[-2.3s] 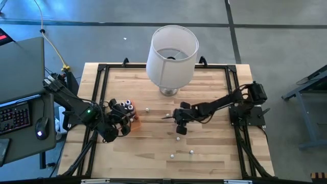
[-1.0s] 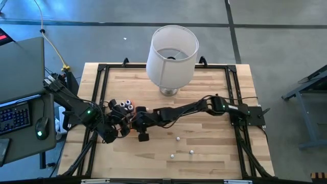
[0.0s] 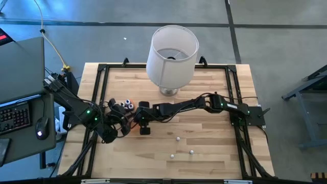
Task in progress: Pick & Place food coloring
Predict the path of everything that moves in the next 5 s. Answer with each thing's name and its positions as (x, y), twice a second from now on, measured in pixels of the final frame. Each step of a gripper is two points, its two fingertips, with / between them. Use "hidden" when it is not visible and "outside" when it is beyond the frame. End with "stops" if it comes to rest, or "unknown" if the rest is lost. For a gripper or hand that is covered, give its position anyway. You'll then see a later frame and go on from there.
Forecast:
robot's right gripper: (137, 121)/(137, 119) (137, 122)/(136, 119) (137, 121)/(137, 118) (137, 122)/(137, 116) (161, 116)/(161, 110) (167, 122)/(168, 117) (167, 119)/(167, 114) (165, 111)/(165, 107) (167, 113)/(167, 108) (166, 112)/(166, 111) (151, 121)/(151, 120)

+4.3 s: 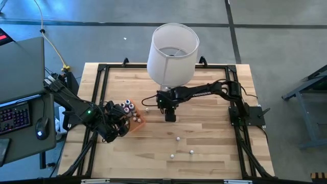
robot's right gripper: (166, 112)/(166, 109) (160, 117)/(160, 116) (143, 119)/(143, 118) (139, 121)/(139, 119) (139, 120)/(139, 119) (140, 121)/(140, 117) (148, 125)/(147, 121) (152, 123)/(152, 118) (148, 113)/(148, 108) stops

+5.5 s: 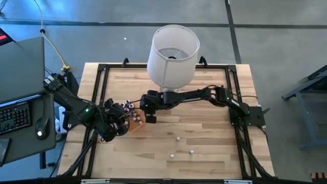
robot's left gripper: (128, 111)/(130, 115) (128, 109)/(129, 112) (127, 107)/(129, 110) (127, 107)/(129, 110) (127, 107)/(129, 110) (128, 108)/(129, 111) (151, 135)/(151, 140) (168, 146)/(168, 149) (174, 159)/(172, 163) (175, 157)/(173, 160) (174, 154)/(172, 157)
robot's right gripper: (145, 110)/(145, 108) (138, 123)/(137, 120) (133, 126)/(133, 124) (135, 125)/(135, 122) (134, 125)/(134, 121) (160, 131)/(160, 127) (188, 129)/(189, 126) (195, 124)/(195, 122) (192, 122)/(192, 120) stops

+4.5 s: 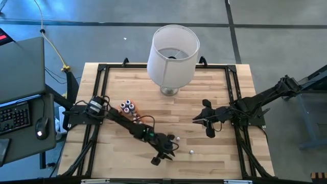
small white-capped food coloring bottle: (172, 156) (172, 153) (172, 149) (173, 145) (172, 143) hidden hidden hidden hidden hidden hidden
robot's left gripper: (175, 157)/(173, 160) (174, 154)/(172, 157) (176, 149)/(175, 152) (177, 147)/(176, 149) (170, 137)/(170, 138) (141, 114)/(141, 115) (136, 122)/(136, 123) (136, 124)/(137, 125) (137, 124)/(137, 126) (141, 123)/(142, 127) (153, 130)/(154, 135)

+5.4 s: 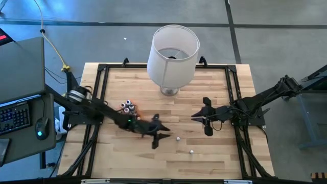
small white-capped food coloring bottle: hidden hidden hidden hidden (215, 126) hidden hidden (226, 107) (227, 107) hidden hidden
robot's left gripper: (170, 131)/(170, 136) (183, 137)/(183, 141) (180, 137)/(180, 141) (178, 137)/(178, 137) (179, 138)/(179, 138) (181, 129)/(181, 129) (181, 131)/(181, 131) (180, 134)/(180, 134) stops
robot's right gripper: (191, 119)/(191, 117) (191, 119)/(191, 117) (191, 119)/(191, 117) (191, 119)/(191, 117) (191, 119)/(191, 117) (206, 118)/(206, 116) (217, 109)/(219, 106) (222, 107)/(226, 103) (226, 106)/(230, 103) (224, 108)/(228, 105) (222, 107)/(223, 106)

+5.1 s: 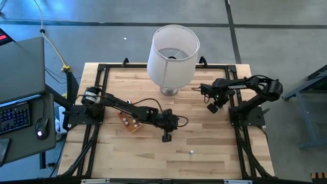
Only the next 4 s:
robot's left gripper: (177, 129)/(177, 129) (174, 134)/(174, 134) (167, 122)/(167, 122) (149, 103)/(149, 103) (136, 89)/(136, 89) (137, 92)/(137, 92) (136, 92)/(136, 92) (136, 93)/(136, 93) (146, 119)/(146, 119)
robot's right gripper: (221, 106)/(222, 105) (219, 107)/(221, 105) (218, 105)/(220, 104) (198, 109)/(200, 108) (148, 125)/(149, 122) (128, 126)/(129, 123) (130, 128)/(130, 125) (132, 128)/(132, 124) (176, 122)/(176, 117)

